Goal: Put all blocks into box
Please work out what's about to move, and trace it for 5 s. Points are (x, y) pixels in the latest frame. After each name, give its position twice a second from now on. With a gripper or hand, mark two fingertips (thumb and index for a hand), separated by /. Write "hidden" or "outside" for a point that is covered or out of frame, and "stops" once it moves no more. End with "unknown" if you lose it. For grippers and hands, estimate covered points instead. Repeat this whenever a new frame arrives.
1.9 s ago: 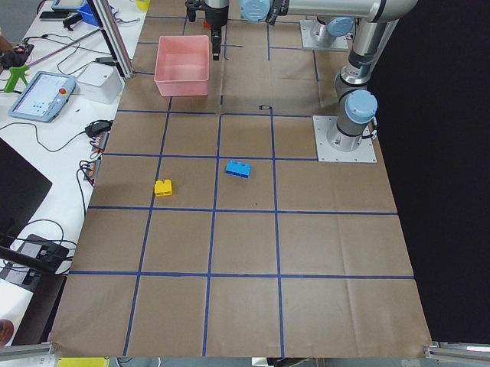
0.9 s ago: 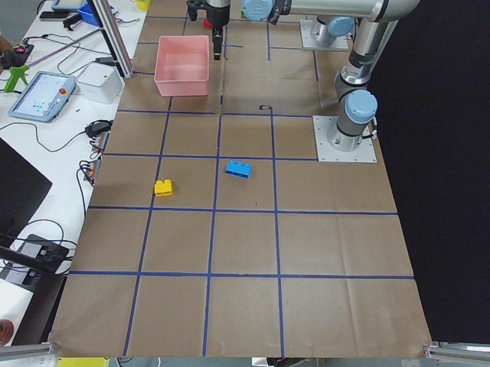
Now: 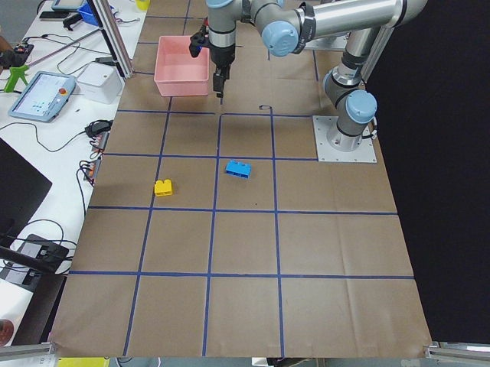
robot's left gripper: (220, 97)/(226, 81) (238, 134)/(247, 115) (230, 141)/(239, 122) (222, 153)/(231, 135) (222, 166)/(230, 149) (222, 172)/(231, 155) (228, 173)/(236, 156) (230, 173)/(238, 157) (232, 175)/(240, 158) (234, 177)/(241, 161) (235, 175)/(240, 164)
robot's right gripper: outside outside outside outside outside (247, 5)/outside (247, 11)/(250, 2) (247, 14)/(250, 7) (247, 15)/(250, 9) (249, 15)/(251, 10) (251, 2)/outside

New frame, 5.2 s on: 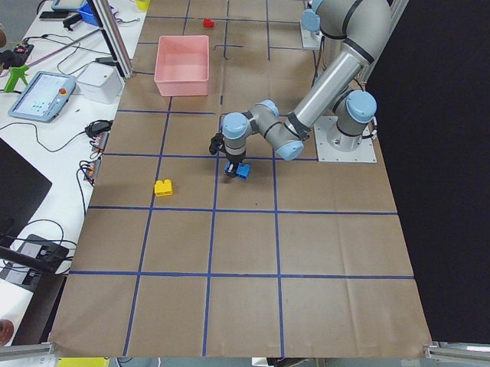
blue block: (237, 170) (223, 150) (208, 131) (195, 112) (182, 95) (169, 78) (165, 65) (174, 58) hidden hidden hidden
green block: hidden hidden (191, 10) (191, 22) (190, 42) (189, 62) (188, 73) (188, 73) (190, 71) stops
robot's left gripper: (234, 175)/(239, 164) (224, 172)/(229, 160) (207, 149)/(210, 135) (192, 113)/(193, 99) (169, 93)/(170, 80) (161, 82)/(161, 71) (166, 69)/(164, 58) (175, 61)/(173, 52) (173, 63)/(171, 49) (165, 64)/(164, 48) (161, 96)/(161, 79)
robot's right gripper: outside outside (205, 1)/outside (187, 31)/(186, 25) (184, 39)/(183, 33) (184, 37)/(183, 29) (196, 15)/(196, 6) outside (215, 8)/outside (213, 24)/(215, 15) (211, 27)/(213, 18)

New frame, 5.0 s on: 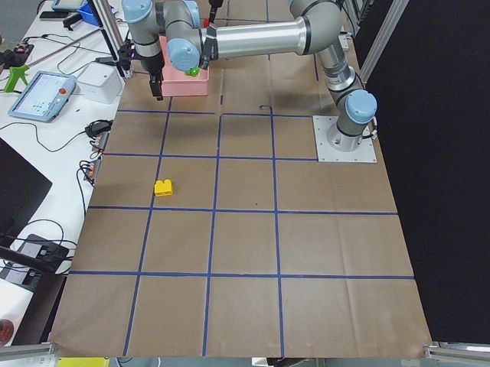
yellow block: (163, 187) (163, 187) (163, 187) (163, 187) (163, 187) (163, 187) (163, 187) (163, 187) (160, 176) (155, 161) (150, 145)
red block: (208, 23) (208, 23) (208, 21) (209, 12) (209, 4) (206, 9) (198, 28) (190, 47) (191, 58) (196, 66) (201, 75)
robot's left gripper: (161, 98)/(161, 81) (156, 141)/(155, 122) (151, 174)/(149, 155) (155, 181)/(153, 162) (157, 192)/(156, 174) (157, 197)/(157, 178) (159, 197)/(159, 178) (160, 194)/(160, 182) (159, 189)/(159, 185) (155, 184)/(155, 182) (147, 150)/(147, 147)
robot's right gripper: (211, 27)/(213, 18) (209, 27)/(212, 19) (210, 25)/(211, 22) (214, 9)/(215, 5) outside (203, 16)/(204, 12) (188, 46)/(189, 42) (185, 52)/(188, 43) (184, 49)/(187, 38) (194, 19)/(196, 6) outside

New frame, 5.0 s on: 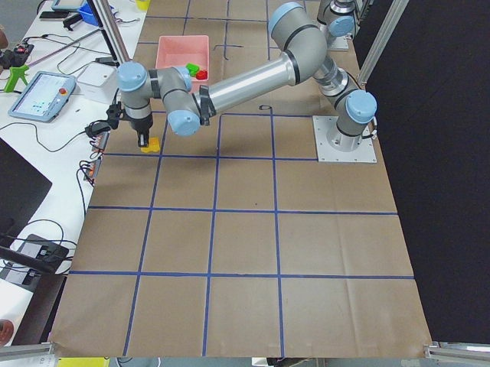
yellow block: (150, 144) (160, 116) (171, 87) (179, 66) (184, 69) (189, 73) stops
human hand: outside outside outside outside outside outside (13, 38)/(17, 43) (21, 32)/(26, 37) (28, 26)/(35, 31) (33, 22)/(41, 28) (33, 22)/(41, 28)
robot's left gripper: (147, 147)/(147, 145) (154, 99)/(154, 97) (169, 71)/(169, 69) (175, 71)/(175, 70) (178, 71)/(177, 64) (176, 62)/(173, 48) (189, 64)/(190, 48) (219, 69)/(221, 53) (225, 64)/(228, 48) stops

